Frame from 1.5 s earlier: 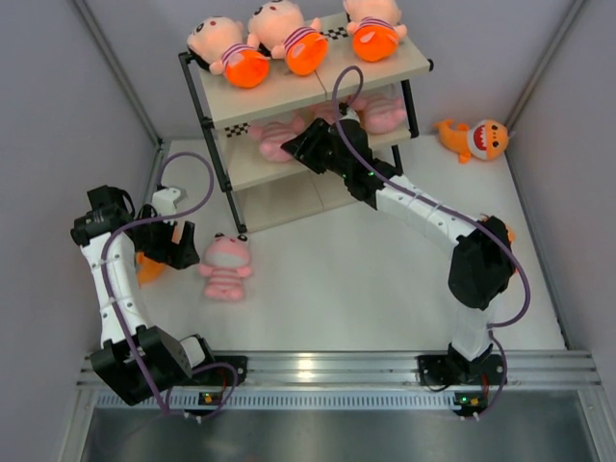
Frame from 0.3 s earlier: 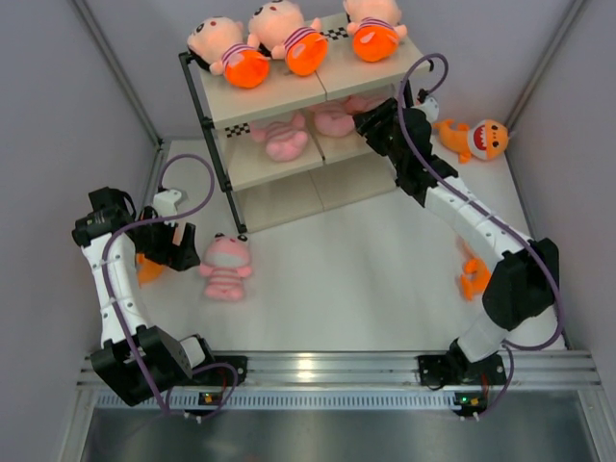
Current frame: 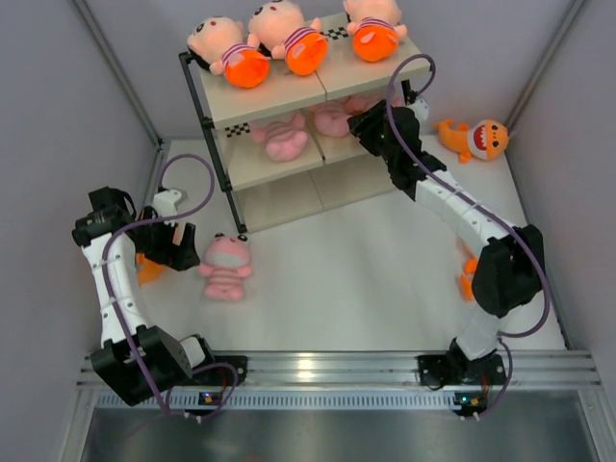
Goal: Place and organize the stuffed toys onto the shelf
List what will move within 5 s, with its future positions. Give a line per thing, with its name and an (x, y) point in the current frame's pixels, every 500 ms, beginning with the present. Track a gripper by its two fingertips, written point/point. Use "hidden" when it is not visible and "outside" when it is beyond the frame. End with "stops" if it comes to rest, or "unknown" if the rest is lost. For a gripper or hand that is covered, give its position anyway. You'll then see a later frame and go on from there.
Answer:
pink striped plush toy: (226, 267) (226, 267) (226, 267) (226, 267) (226, 267) (226, 267) (220, 265) (215, 267) (212, 269) (213, 267) (242, 260)
robot's left gripper: (173, 250)/(199, 261) (173, 250)/(199, 261) (172, 250)/(198, 262) (174, 251)/(199, 263) (196, 251)/(215, 271) (214, 242)/(230, 262) (218, 254)/(218, 254) (214, 253)/(214, 253) (211, 255)/(211, 255) (211, 255)/(211, 255) (192, 233)/(214, 248)
robot's right gripper: (350, 120)/(361, 130) (349, 121)/(354, 127) (355, 127)/(356, 127) (362, 124)/(370, 131) (356, 147)/(372, 150) (346, 167)/(361, 163) (315, 217)/(325, 201) (255, 278)/(254, 254) (230, 295)/(224, 268) (226, 294)/(222, 279) (248, 272)/(247, 271)

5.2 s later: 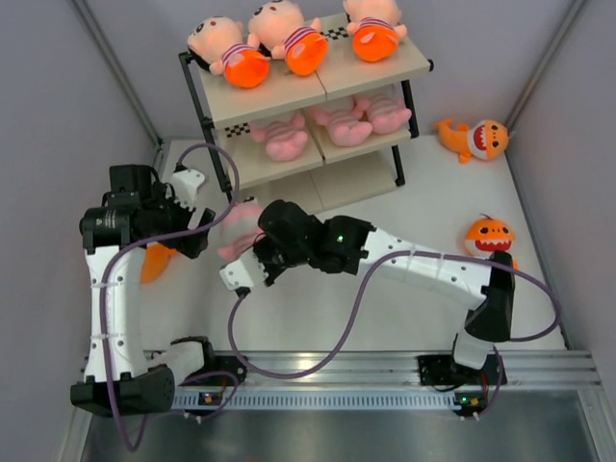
pink striped plush toy: (245, 230) (245, 172) (243, 148) (252, 139) (249, 136) (245, 139) stops
pink striped plush toy: (280, 132) (280, 132) (283, 129) (290, 124) stops
orange shark plush: (488, 256) (488, 256) (488, 256) (488, 256) (488, 256) (488, 256) (488, 256) (488, 256) (487, 256) (485, 252) (428, 216)
robot's left gripper: (174, 226)/(206, 244) (160, 227)/(194, 245) (160, 228)/(195, 246) (161, 228)/(195, 247) (163, 229)/(197, 248) (165, 231)/(198, 249) (169, 237)/(201, 256) (174, 242)/(205, 260) stops
robot's right gripper: (256, 251)/(255, 250) (257, 189)/(256, 187) (246, 167)/(245, 166) (264, 154)/(264, 152) (254, 152)/(254, 151) (254, 170)/(253, 146) (283, 177)/(300, 137) (433, 194)/(468, 199) (496, 240)/(519, 268) (476, 272)/(483, 281) (461, 246)/(461, 247)

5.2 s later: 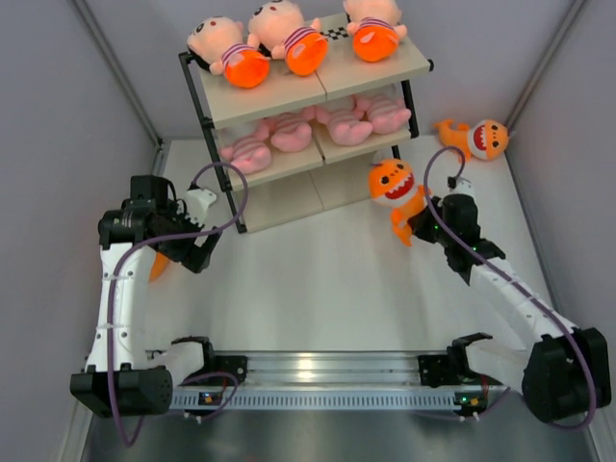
orange shark plush: (398, 197) (356, 179) (356, 167) stops
orange shark plush: (475, 140) (475, 140) (475, 140) (475, 140) (475, 140) (475, 140) (474, 147) (474, 159) (438, 175) (355, 225) (269, 258)
robot's left gripper: (178, 245)/(208, 264) (175, 245)/(206, 264) (174, 245)/(204, 264) (174, 245)/(204, 264) (174, 246)/(205, 265) (175, 246)/(205, 265) (168, 249)/(200, 266) (171, 249)/(202, 264) (180, 241)/(210, 258) (201, 220)/(226, 244) (222, 221)/(241, 247)
robot's right gripper: (412, 220)/(413, 220) (365, 197)/(366, 197) (360, 182)/(362, 183) (359, 175)/(370, 181) (413, 154)/(426, 166) (489, 132)/(500, 155) (491, 139)/(493, 143) (493, 154)/(494, 154) (454, 159)/(455, 159) (349, 215)/(350, 214) (249, 234)/(250, 233)

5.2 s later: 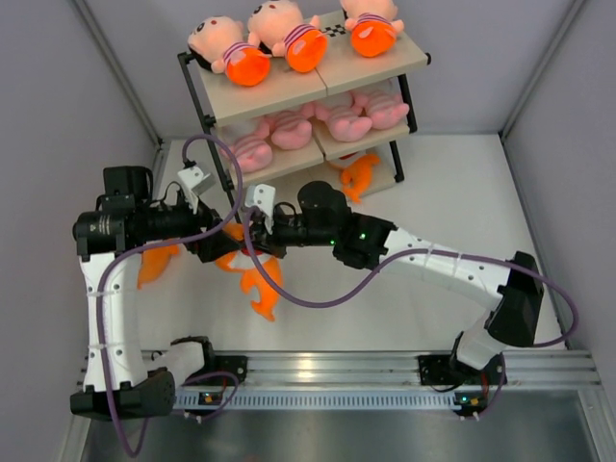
orange shark plush: (251, 266) (249, 258) (261, 252) (295, 245) (313, 218) (311, 185) stops
orange shark plush: (154, 246) (154, 246) (154, 246) (154, 246) (154, 246) (154, 246) (154, 246) (154, 246) (156, 248) (162, 248) (177, 249)
robot's left gripper: (224, 222)/(241, 244) (231, 232)/(233, 234) (230, 229)/(232, 231) (210, 221)/(232, 241) (186, 225)/(216, 244) (182, 227)/(212, 245) (174, 238)/(205, 251) (148, 233)/(170, 238) (142, 231)/(162, 233) (163, 234)/(163, 234) (164, 238)/(164, 238)
robot's right gripper: (238, 243)/(238, 241) (260, 250)/(270, 223) (267, 277)/(277, 262) (277, 261)/(277, 260) (333, 232)/(334, 232) (318, 196)/(320, 196) (315, 202)/(333, 202) (317, 195)/(337, 193) (316, 203)/(334, 198) (291, 227)/(311, 216) (206, 272)/(225, 253)

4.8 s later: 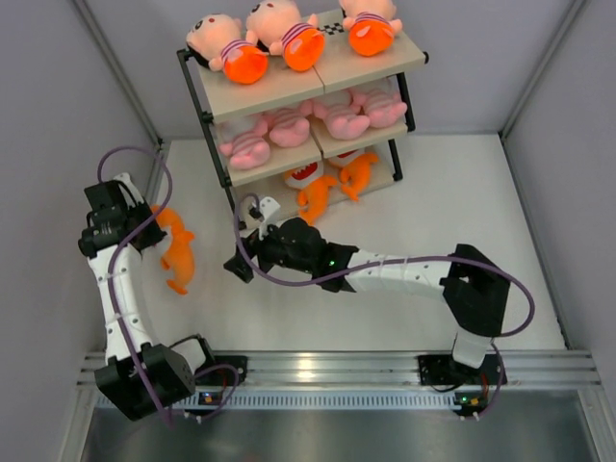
orange shark plush: (170, 245) (190, 252) (209, 256) (277, 260) (275, 222) (264, 197) (268, 202) (276, 209) (276, 209) (276, 209) (272, 199)
robot's left gripper: (161, 235)/(161, 235) (171, 233)/(171, 233) (160, 244)/(183, 230) (152, 245)/(184, 234) stops
robot's right gripper: (225, 265)/(244, 247) (193, 279)/(214, 263) (224, 282)/(225, 281) (281, 289)/(281, 288) (271, 243)/(271, 242) (256, 218)/(262, 219) (268, 222)/(283, 226) (293, 220)/(308, 224) (308, 231)/(316, 234) (289, 242)/(297, 245) (278, 228)/(278, 228)

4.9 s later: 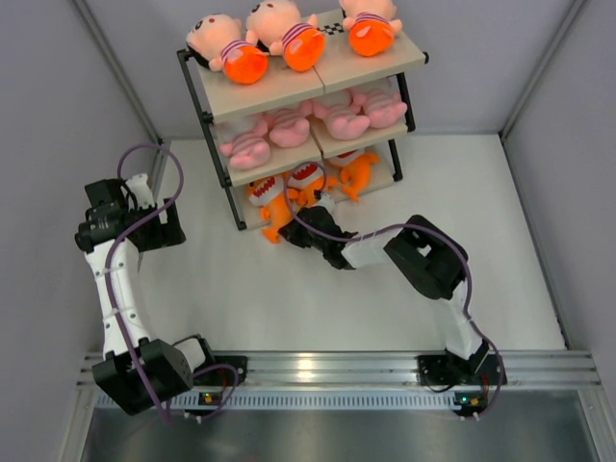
pink striped plush toy: (244, 138) (244, 138) (244, 138) (244, 138) (244, 138) (244, 138) (244, 138) (244, 122) (244, 119) (243, 110) (241, 107)
pink striped plush toy: (286, 118) (286, 118) (286, 118) (286, 118) (286, 118) (286, 118) (286, 118) (286, 107) (286, 105) (286, 99) (285, 97)
pink striped plush toy: (339, 111) (339, 111) (339, 111) (339, 111) (339, 111) (339, 111) (339, 111) (339, 104) (339, 103) (337, 99) (336, 98)
orange shark plush: (310, 187) (310, 187) (310, 187) (310, 187) (311, 177) (312, 178) (312, 178) (311, 169) (311, 167) (310, 163) (309, 161)
orange shark plush: (272, 201) (268, 185) (269, 188) (269, 188) (272, 189) (272, 189) (272, 189) (272, 176) (271, 173) (271, 167) (270, 164)
beige three-tier shelf: (308, 120) (308, 120) (308, 120) (308, 120) (308, 120) (308, 120) (308, 120) (310, 110) (310, 108) (311, 102) (310, 101)
robot's left gripper: (150, 244)/(184, 237) (150, 245)/(184, 238) (150, 244)/(184, 238) (150, 245)/(183, 239) (149, 245)/(183, 239) (162, 246)/(192, 242) (187, 207)/(218, 210) (201, 166)/(231, 169) (193, 163)/(224, 165) (194, 154)/(220, 153) (195, 148)/(219, 148)
robot's right gripper: (280, 231)/(280, 231) (267, 203)/(270, 205) (284, 210)/(300, 216) (314, 218)/(325, 223) (319, 204)/(320, 205) (319, 204)/(334, 209) (403, 179)/(421, 182) (429, 114)/(444, 115) (414, 120)/(426, 121) (409, 116)/(421, 116) (397, 118)/(408, 119)

